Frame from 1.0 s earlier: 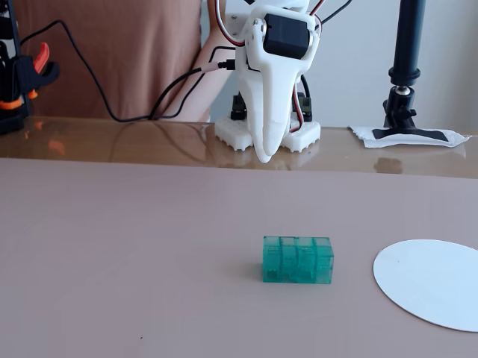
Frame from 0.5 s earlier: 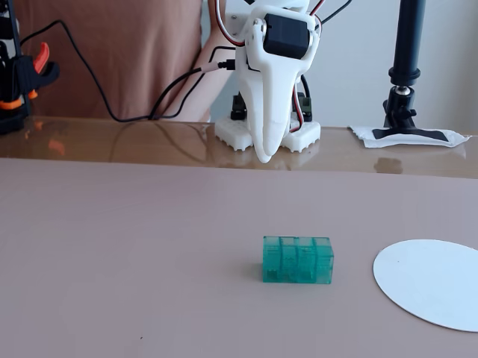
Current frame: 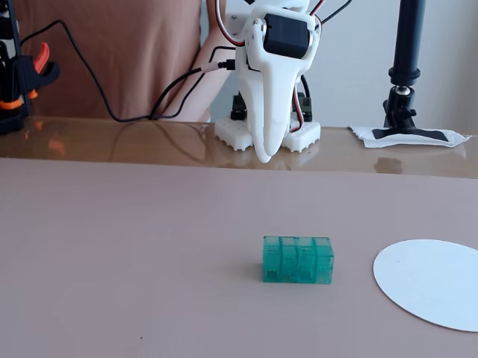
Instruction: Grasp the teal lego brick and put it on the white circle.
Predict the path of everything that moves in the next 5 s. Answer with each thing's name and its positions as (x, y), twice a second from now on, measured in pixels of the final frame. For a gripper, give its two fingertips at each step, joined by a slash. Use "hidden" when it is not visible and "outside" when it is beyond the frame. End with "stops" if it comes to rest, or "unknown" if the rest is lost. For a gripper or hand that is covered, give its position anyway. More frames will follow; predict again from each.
teal lego brick: (297, 260) (297, 260) (297, 260) (297, 260) (297, 260) (299, 242) (327, 212) (462, 181) (451, 236) (453, 261) (456, 263)
white robot gripper: (264, 162)/(270, 154) (265, 162)/(270, 154) (268, 140)/(274, 131) (276, 129)/(281, 120) (279, 199)/(305, 216) (283, 227)/(312, 252) (313, 217)/(335, 234) (446, 189)/(477, 198) (431, 237)/(469, 259) (455, 179)/(473, 188) (453, 98)/(458, 95)

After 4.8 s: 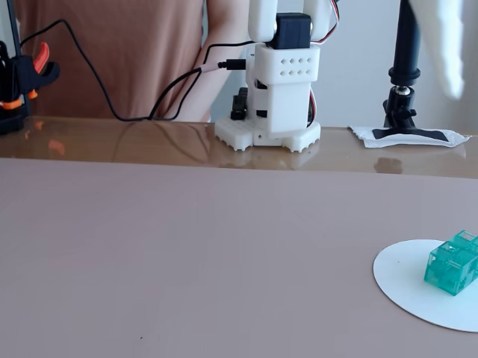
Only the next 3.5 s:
white robot gripper: (453, 98)/(458, 95) outside (243, 107)/(247, 97) (245, 139)/(249, 130) (246, 160)/(251, 152) stops

